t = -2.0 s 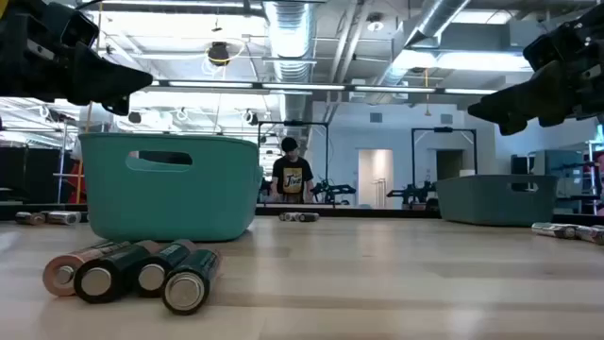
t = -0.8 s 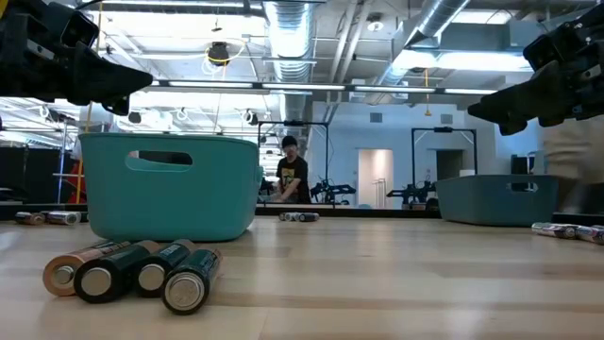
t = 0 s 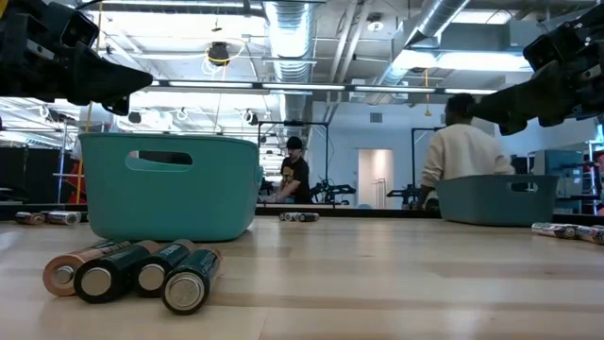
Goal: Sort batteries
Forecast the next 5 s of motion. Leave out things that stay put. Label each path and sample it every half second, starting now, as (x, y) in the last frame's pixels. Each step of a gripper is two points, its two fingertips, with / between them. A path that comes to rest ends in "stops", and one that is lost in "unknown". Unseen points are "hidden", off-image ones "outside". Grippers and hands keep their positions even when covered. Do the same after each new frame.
robot's left gripper: (150, 90)/(150, 89) (150, 89)/(150, 89) (151, 90)/(151, 90) (157, 88)/(157, 87) (158, 84)/(158, 84) (162, 89)/(162, 88) (199, 84)/(199, 84) (222, 69)/(222, 69) (224, 111)/(224, 111) (224, 153)/(224, 153) (249, 191)/(248, 191)

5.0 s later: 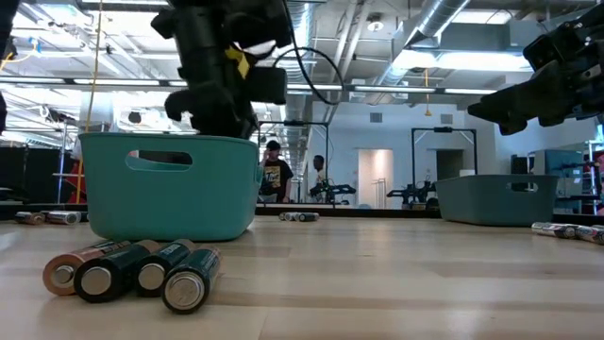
robot's left gripper: (249, 191)/(248, 191) (260, 195)/(260, 195) (258, 167)/(258, 167) (261, 64)/(260, 64) (229, 44)/(229, 43) (230, 61)/(230, 60) (232, 53)/(232, 53) (235, 59)/(235, 59) (232, 71)/(232, 71) (210, 36)/(210, 35) (191, 47)/(190, 46)
robot's right gripper: (480, 108)/(468, 117) (480, 108)/(468, 117) (480, 108)/(468, 117) (480, 108)/(468, 117) (480, 108)/(468, 117) (479, 111)/(466, 113) (478, 106)/(466, 113) (463, 56)/(459, 70) (445, 94)/(448, 98) (450, 156)/(458, 159) (444, 178)/(458, 182)

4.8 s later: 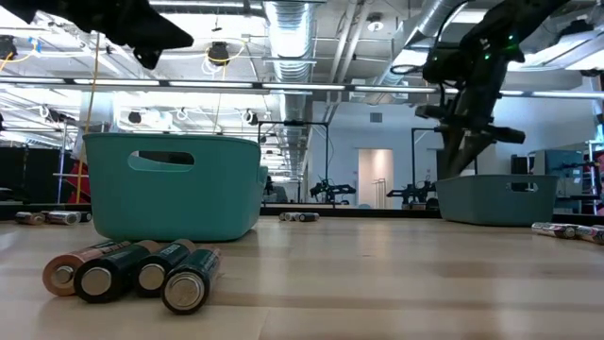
blue-grey plastic basket: (496, 200) (489, 200) (470, 191) (438, 174) (416, 171) (408, 174) (399, 178) (394, 183) (393, 188) stops
robot's left gripper: (192, 41)/(192, 40) (191, 52)/(191, 52) (192, 55)/(192, 55) (193, 77)/(193, 77) (196, 89)/(196, 89) (190, 96)/(190, 96) (190, 96)/(190, 96) (190, 96)/(190, 96) (186, 101)/(186, 101) stops
robot's right gripper: (443, 170)/(456, 174) (448, 193)/(460, 195) (423, 172)/(423, 172) (383, 150)/(383, 150) (304, 155)/(304, 155) (324, 154)/(324, 154) (315, 153)/(320, 154) (315, 153)/(326, 155) (313, 152)/(324, 154) (307, 151)/(317, 153) (301, 150)/(311, 152)

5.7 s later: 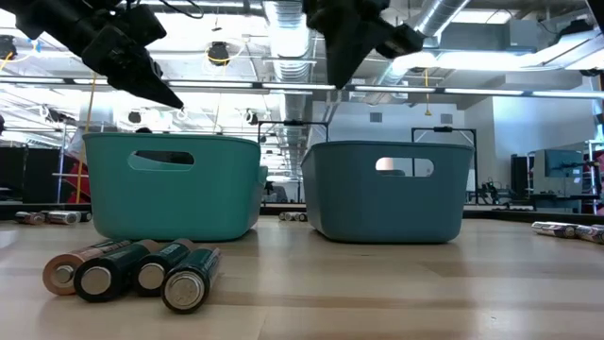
robot's left gripper: (183, 104)/(183, 104) (183, 103)/(183, 103) (192, 91)/(192, 91) (219, 75)/(219, 75) (272, 95)/(272, 95) (296, 139)/(297, 138) (296, 178)/(302, 175) (289, 193)/(294, 192) (290, 194)/(296, 192) (289, 194)/(299, 192) (281, 203)/(291, 202)
robot's right gripper: (332, 85)/(339, 89) (340, 94)/(344, 97) (393, 71)/(398, 73) (456, 85)/(469, 94) (478, 97)/(487, 111) (471, 101)/(482, 113) (468, 104)/(480, 115) (465, 108)/(478, 119) stops

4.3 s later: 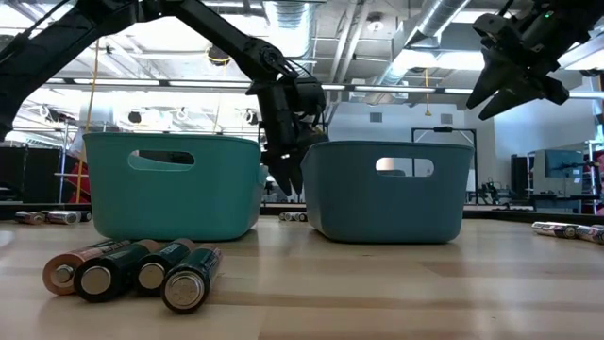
silver battery: (284, 216) (284, 216) (284, 216) (281, 216) (279, 216) (276, 216) (274, 216) (274, 201) (274, 192) hidden hidden
robot's left gripper: (289, 194)/(299, 192) (280, 204)/(290, 202) (281, 203)/(290, 202) (279, 208)/(288, 207) (279, 221)/(289, 220) (274, 222)/(284, 221) (274, 221)/(277, 221) (268, 214)/(272, 214) (280, 152)/(283, 150) (244, 126)/(249, 125) (203, 162)/(208, 160)

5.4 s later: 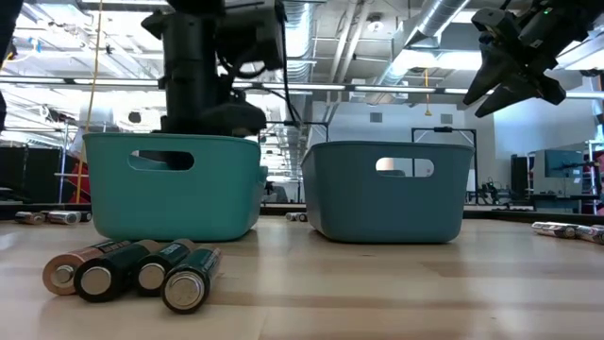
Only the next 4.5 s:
robot's left gripper: (204, 211)/(208, 211) (211, 215)/(219, 215) (216, 195)/(228, 191) (217, 139)/(226, 132) (214, 141)/(217, 137) (205, 143)/(205, 139) (202, 144)/(201, 140) (201, 144)/(201, 140) (206, 143)/(206, 139) (231, 108)/(231, 101)
robot's right gripper: (462, 104)/(474, 116) (462, 104)/(475, 116) (462, 104)/(475, 116) (486, 114)/(499, 125) (559, 159)/(582, 164) outside outside outside outside (565, 116)/(568, 117)

